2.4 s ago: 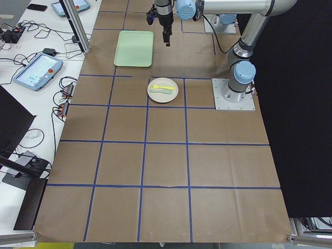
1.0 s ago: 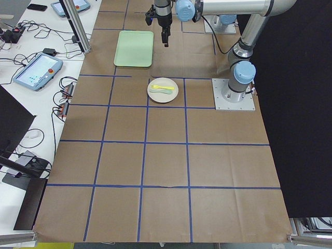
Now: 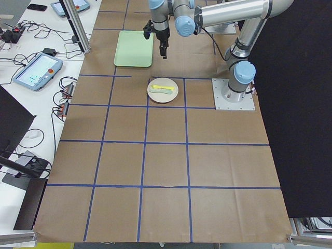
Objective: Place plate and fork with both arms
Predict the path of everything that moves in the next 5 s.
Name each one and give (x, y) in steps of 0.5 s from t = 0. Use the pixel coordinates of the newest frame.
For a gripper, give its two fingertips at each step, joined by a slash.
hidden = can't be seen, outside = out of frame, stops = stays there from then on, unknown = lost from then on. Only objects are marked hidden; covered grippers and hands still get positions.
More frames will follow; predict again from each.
round cream plate: (163, 90) (163, 90) (163, 90) (163, 90) (163, 90) (163, 90) (163, 90) (163, 90) (162, 88) (155, 72) (147, 54)
robot's left gripper: (165, 60)/(167, 49) (164, 82)/(167, 71) (163, 99)/(166, 87) (162, 105)/(163, 93) (162, 105)/(163, 95) (163, 105)/(163, 98) (163, 106)/(164, 99) (163, 104)/(164, 101) (162, 99)/(162, 99) (158, 83)/(158, 82) (150, 64)/(150, 64)

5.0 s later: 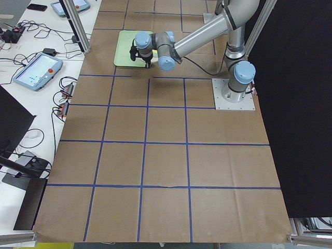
round cream plate: (147, 54) (137, 48) (132, 47) stops
robot's left gripper: (150, 64)/(150, 64) (136, 57)/(136, 56) (134, 57)/(134, 57) (132, 58)/(132, 57) (132, 59)/(132, 58) (132, 59)/(132, 57) (134, 57)/(134, 49) (145, 51)/(145, 40) (161, 45)/(162, 35) (171, 45)/(171, 35) (167, 49)/(168, 39)
robot's right gripper: outside outside outside outside outside outside outside outside outside (148, 3)/outside (139, 19)/(140, 12)

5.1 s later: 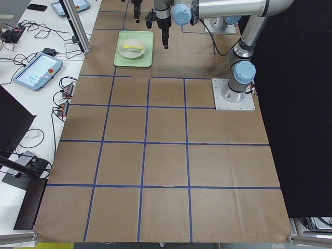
yellow plastic fork: (132, 47) (132, 47) (132, 47) (132, 47) (132, 47) (132, 47) (132, 47) (132, 47) (131, 45) (131, 39) (131, 30)
robot's right gripper: (138, 23)/(139, 15) (135, 32)/(136, 26) (134, 39)/(134, 35) (133, 44)/(134, 40) (134, 46)/(134, 42) (134, 47)/(135, 43) (135, 49)/(135, 44) (135, 49)/(135, 46) (133, 47)/(133, 46) (133, 42)/(134, 40) (134, 32)/(134, 31)

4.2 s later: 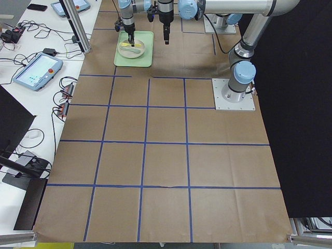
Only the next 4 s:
yellow plastic fork: (130, 45) (131, 36) (132, 31) (133, 33) (135, 35) stops
robot's right gripper: (133, 46)/(133, 45) (134, 39)/(134, 37) (135, 30)/(135, 29) (137, 35)/(137, 34) (135, 35)/(136, 31) (137, 23)/(138, 16) (148, 7)/outside (160, 1)/outside outside

